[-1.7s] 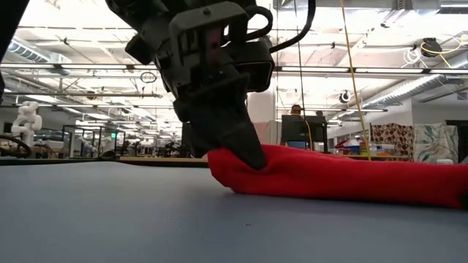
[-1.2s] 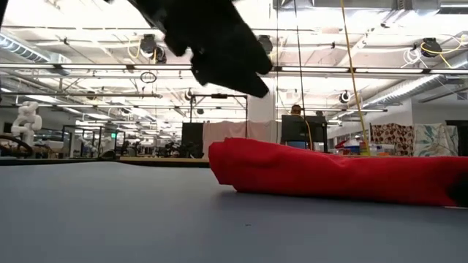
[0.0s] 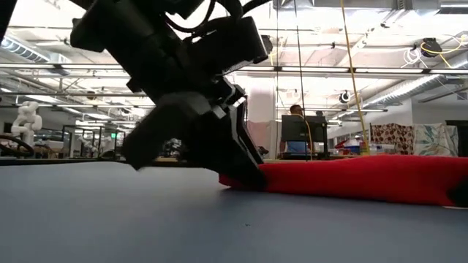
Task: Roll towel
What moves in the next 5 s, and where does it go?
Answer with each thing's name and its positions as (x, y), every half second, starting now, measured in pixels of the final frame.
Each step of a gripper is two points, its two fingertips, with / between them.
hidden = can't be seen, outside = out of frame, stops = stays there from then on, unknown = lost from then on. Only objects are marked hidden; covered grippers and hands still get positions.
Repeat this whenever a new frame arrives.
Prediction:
red towel: (351, 179) (325, 151) (342, 184) (353, 182) (353, 181) (349, 175) (349, 175) (348, 175) (346, 169) (345, 161) (342, 161)
robot's left gripper: (266, 170)/(264, 180) (246, 101)/(245, 98) (259, 185)/(259, 183) (278, 186)/(278, 184) (284, 188)/(284, 186) (276, 149)/(279, 132) (288, 128)/(290, 135) (297, 173)/(300, 178) (289, 167)/(291, 161) (284, 155)/(285, 150) (280, 144)/(280, 138)
robot's right gripper: (466, 205)/(460, 200) outside outside outside outside outside outside outside outside outside outside

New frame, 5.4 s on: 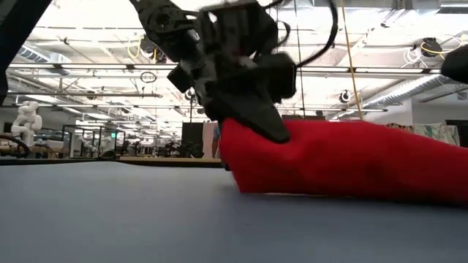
red towel: (341, 161) (323, 155) (328, 160) (332, 166) (336, 170) (336, 170) (333, 175) (332, 176) (329, 180) (331, 182) (336, 184)
robot's left gripper: (280, 142)/(280, 136) (249, 125)/(244, 116) (268, 170)/(267, 166) (272, 187)/(271, 166) (295, 135)/(296, 107) (299, 144)/(299, 143) (298, 172)/(299, 172) (286, 121)/(286, 120) (329, 66)/(331, 63) (318, 126)/(320, 125) (330, 115)/(332, 113)
robot's right gripper: outside outside outside outside outside outside outside (409, 90)/(407, 91) (384, 191)/(384, 190) (400, 178)/(400, 178) (381, 125)/(381, 125)

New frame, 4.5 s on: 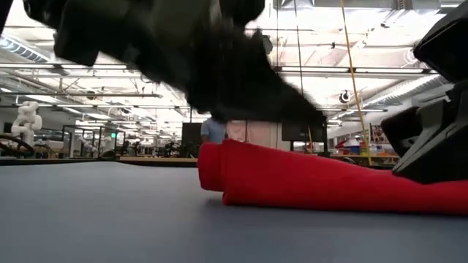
red towel: (331, 182) (336, 184) (340, 186) stops
robot's left gripper: (318, 126)/(320, 125) (330, 115)/(332, 113) (323, 176)/(325, 176) (322, 15)/(324, 11) outside (279, 56)/(279, 56) (265, 82)/(265, 82) (232, 86)/(233, 85) (194, 85)/(194, 85) (163, 90)/(163, 90) (151, 90)/(151, 90)
robot's right gripper: (400, 178)/(400, 178) (381, 125)/(381, 125) (408, 184)/(408, 184) (454, 3)/(454, 3) outside (410, 39)/(410, 39) (408, 70)/(408, 70) (401, 73)/(401, 73) (388, 70)/(388, 70) (387, 74)/(387, 74) (381, 68)/(381, 68)

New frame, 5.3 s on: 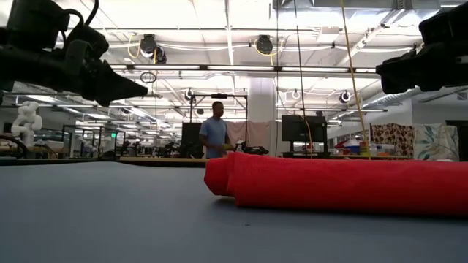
robot's left gripper: (147, 89)/(147, 89) (139, 83)/(139, 83) (130, 76)/(130, 76) (120, 66)/(120, 66) (115, 65)/(115, 65) (115, 65)/(115, 65) (115, 66)/(115, 66) (115, 66)/(115, 66) (115, 65)/(115, 65) (116, 66)/(116, 66) (118, 68)/(118, 68)
robot's right gripper: (377, 70)/(377, 70) (380, 64)/(380, 64) (380, 66)/(380, 66) (381, 69)/(381, 69) (386, 59)/(386, 59) (385, 55)/(385, 55) (378, 63)/(378, 63) (377, 68)/(377, 68) (376, 64)/(376, 64) stops

